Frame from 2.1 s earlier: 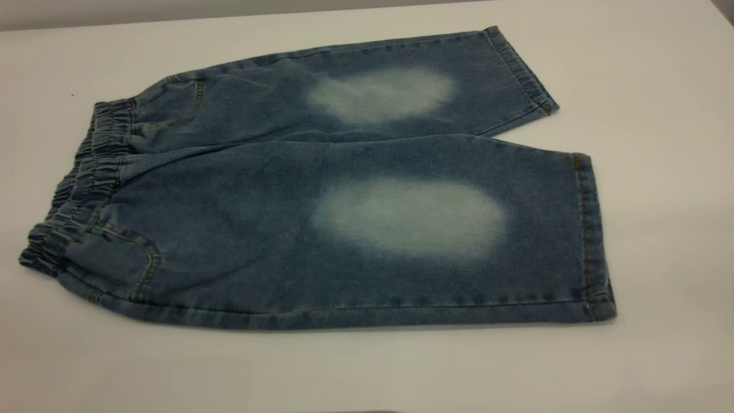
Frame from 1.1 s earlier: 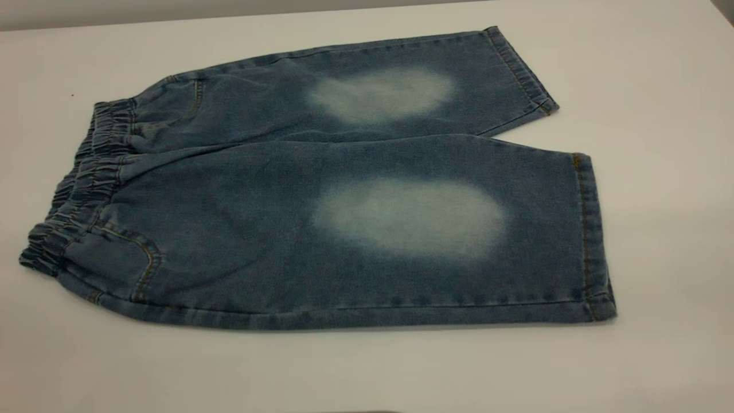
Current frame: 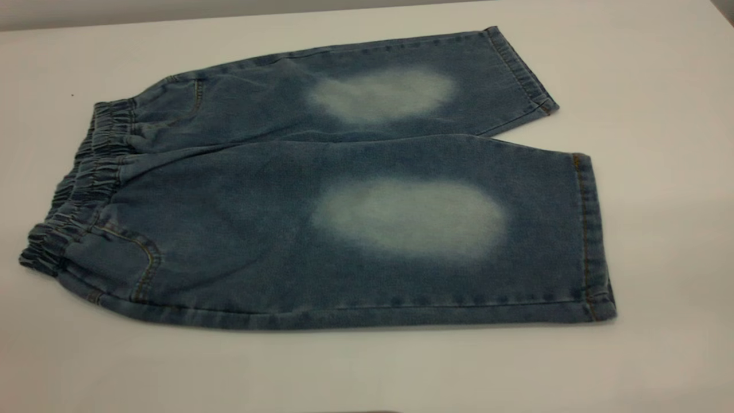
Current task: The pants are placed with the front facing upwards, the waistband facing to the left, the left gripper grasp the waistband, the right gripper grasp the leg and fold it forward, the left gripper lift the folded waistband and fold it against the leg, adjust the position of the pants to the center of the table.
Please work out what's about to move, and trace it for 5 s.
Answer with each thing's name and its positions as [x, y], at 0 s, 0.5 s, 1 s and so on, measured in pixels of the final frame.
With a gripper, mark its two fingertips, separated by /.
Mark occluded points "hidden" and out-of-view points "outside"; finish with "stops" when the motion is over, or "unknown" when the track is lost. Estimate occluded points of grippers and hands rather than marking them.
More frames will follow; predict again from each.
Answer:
robot's left gripper: outside outside outside outside outside/[54, 226] [15, 254]/[73, 230] [46, 240]/[68, 230] [96, 200]/[104, 198] [96, 148]/[104, 146] stops
robot's right gripper: outside outside outside [659, 114]/[704, 134] [650, 91]/[694, 111] [651, 89]/[695, 110] [653, 86]/[698, 106] [613, 191]/[657, 220] [566, 294]/[608, 328] [535, 303]/[570, 339] [531, 266]/[555, 288]

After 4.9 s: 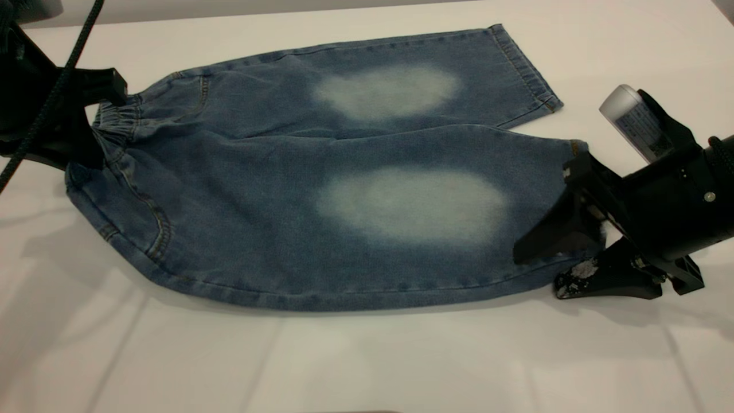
blue denim pants: [341, 174] [341, 174] [331, 181] [317, 197] [317, 203] [316, 203] [316, 202] [316, 201] [315, 198] [315, 193] [306, 190]
robot's left gripper: [94, 147]/[102, 145] [94, 148]/[101, 146] [87, 167]/[94, 166] [26, 130]/[35, 130] [51, 84]/[59, 82] stops
robot's right gripper: [526, 261]/[555, 288] [544, 281]/[546, 283] [510, 252]/[511, 254] [508, 82]/[508, 84] [515, 61]/[517, 65] [597, 307]/[630, 329] [582, 355]/[618, 386] [558, 352]/[589, 385] [537, 309]/[557, 333] [544, 302]/[547, 306] [508, 249]/[509, 252]

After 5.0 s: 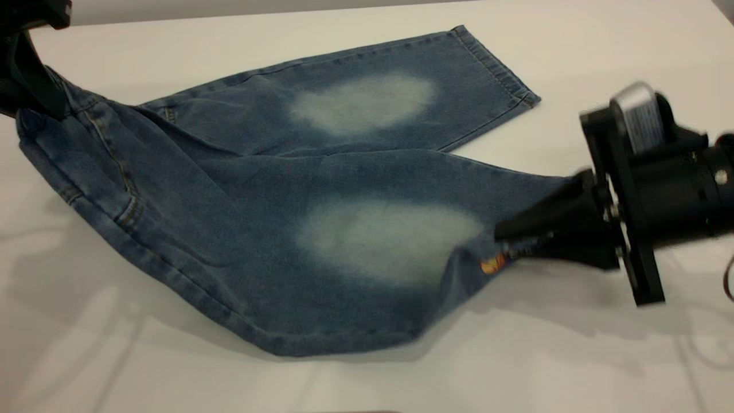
blue denim pants: [305, 189] [301, 146] [299, 114] [296, 111] [291, 108] stops
robot's left gripper: [51, 88]/[60, 86] [73, 62]/[81, 57] [91, 54]/[95, 48] [99, 69]/[101, 63] [91, 58]/[93, 52] [69, 41]/[87, 8] [74, 19]/outside outside outside [3, 134]/[42, 101] [1, 165]/[41, 133]
robot's right gripper: [507, 244]/[508, 246] [484, 57]/[485, 60] outside [493, 10]/[494, 12] [490, 27]/[491, 30] outside/[483, 19] outside outside/[426, 43] [360, 37]/[387, 72] stops

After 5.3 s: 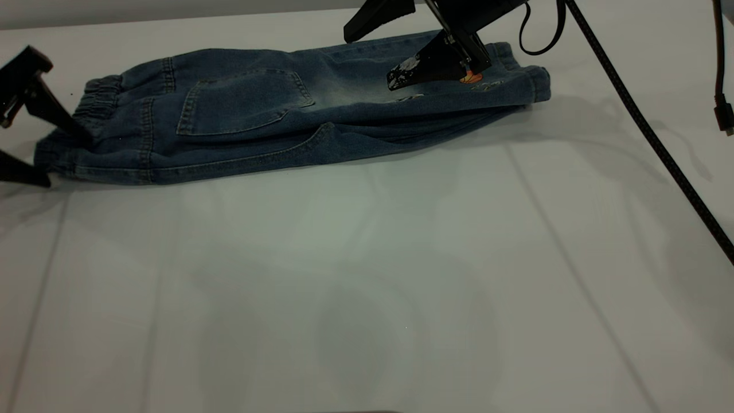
blue denim pants: [287, 107] [287, 105] [287, 104] [288, 102] [309, 92] [317, 89] [332, 85] [343, 91] [348, 105] [362, 117] [363, 118]
robot's left gripper: [27, 175]/[62, 141] [29, 156]/[60, 126] [39, 142]/[44, 137] [36, 109]/[41, 105] outside outside outside outside outside [370, 8]/[379, 5] outside
robot's right gripper: [360, 35]/[387, 71] [360, 35]/[387, 71] [360, 35]/[387, 71] [354, 33]/[381, 69] [296, 53]/[332, 81] [263, 105]/[300, 127] [328, 79]/[361, 100] [313, 116]/[346, 135] outside outside outside

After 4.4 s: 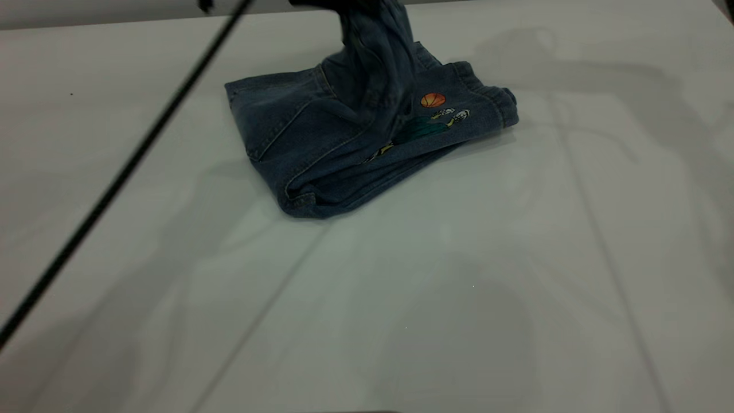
blue denim pants: [361, 117] [362, 118] [364, 119] [364, 120] [364, 123] [368, 140] stops
robot's right gripper: outside outside outside [319, 78]/[355, 59] [363, 150]/[397, 132] [339, 166]/[383, 167] outside outside outside outside outside

